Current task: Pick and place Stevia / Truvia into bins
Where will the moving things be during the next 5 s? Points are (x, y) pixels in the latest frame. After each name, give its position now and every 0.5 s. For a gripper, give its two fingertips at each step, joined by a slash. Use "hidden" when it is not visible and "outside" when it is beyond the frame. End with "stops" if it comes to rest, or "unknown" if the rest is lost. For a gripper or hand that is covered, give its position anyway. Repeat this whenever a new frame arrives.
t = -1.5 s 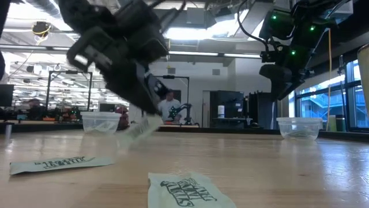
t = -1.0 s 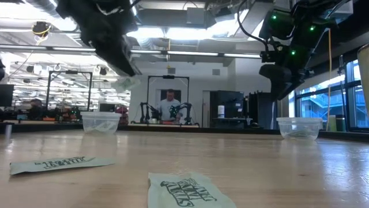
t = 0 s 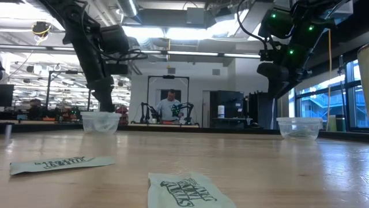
pale green stevia packet: (60, 164) (60, 164) (60, 164) (60, 164) (60, 164) (63, 164) (65, 162) (89, 125) (112, 90) (105, 106) (103, 113)
robot's left gripper: (111, 111)/(111, 111) (114, 102)/(115, 103) (142, 63)/(135, 58) (129, 92)/(112, 88) (116, 123)/(90, 121) (105, 158)/(89, 158) (96, 172)/(91, 172) (110, 102)/(110, 102) (114, 85)/(114, 85) (105, 102)/(105, 102) (103, 107)/(104, 107)
robot's right gripper: (268, 100)/(275, 99) (269, 100)/(275, 99) (268, 100)/(275, 99) (269, 100)/(275, 99) (269, 100)/(275, 99) (269, 100)/(275, 99) (269, 100)/(275, 99) (268, 100)/(274, 98) (265, 99)/(271, 97) (262, 97)/(268, 96) (263, 98)/(268, 96)

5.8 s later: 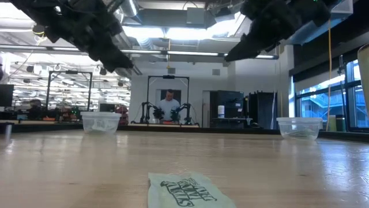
pale green stevia packet: (187, 192) (187, 192) (187, 192) (187, 192) (196, 188) (206, 184) (215, 180) (215, 180) (216, 180) (216, 180) (213, 179)
robot's left gripper: (132, 67)/(130, 64) (125, 51)/(121, 48) (124, 56)/(121, 52) (124, 56)/(120, 53) (124, 56)/(120, 53) (124, 56)/(120, 53) (124, 57)/(120, 54) (123, 60)/(119, 57) (122, 61)/(119, 58) stops
robot's right gripper: (229, 56)/(226, 60) (213, 38)/(202, 44) (196, 81)/(170, 89) (184, 153)/(152, 150) (172, 180)/(155, 175) (170, 181)/(161, 178) (195, 119)/(190, 120) (198, 93)/(196, 93) (196, 129)/(186, 131) (194, 121)/(176, 127) (201, 159)/(182, 158)

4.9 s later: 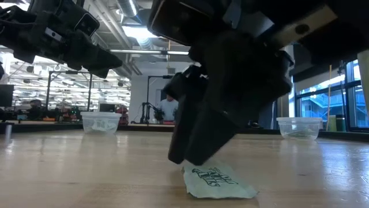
pale green stevia packet: (216, 180) (202, 175) (201, 136) (231, 59) (275, 63) (296, 103) (299, 116) (300, 126) (300, 129) stops
robot's left gripper: (122, 64)/(118, 61) (121, 64)/(118, 61) (121, 66)/(117, 63) (121, 66)/(117, 63) (121, 66)/(117, 63) (123, 67)/(120, 65) (125, 69)/(123, 67) (125, 69)/(123, 67) (128, 55)/(127, 53) (123, 44)/(122, 41) (109, 40)/(109, 38)
robot's right gripper: (198, 155)/(178, 156) (202, 178)/(195, 176) (195, 164)/(195, 164) (222, 54)/(222, 54) (272, 61)/(272, 61) (298, 102)/(298, 102) (299, 119)/(299, 119) (298, 120)/(300, 120) (281, 96)/(285, 98) (284, 68)/(286, 71) (289, 67)/(291, 71)

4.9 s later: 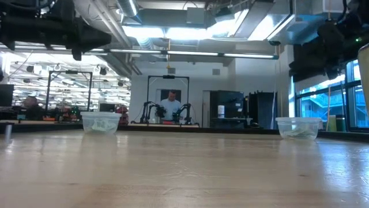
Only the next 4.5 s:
robot's left gripper: (112, 41)/(112, 39) (103, 49)/(104, 47) (103, 62)/(104, 60) (103, 68)/(104, 66) stops
robot's right gripper: (289, 67)/(291, 71) (286, 74)/(288, 78) (283, 70)/(284, 74) stops

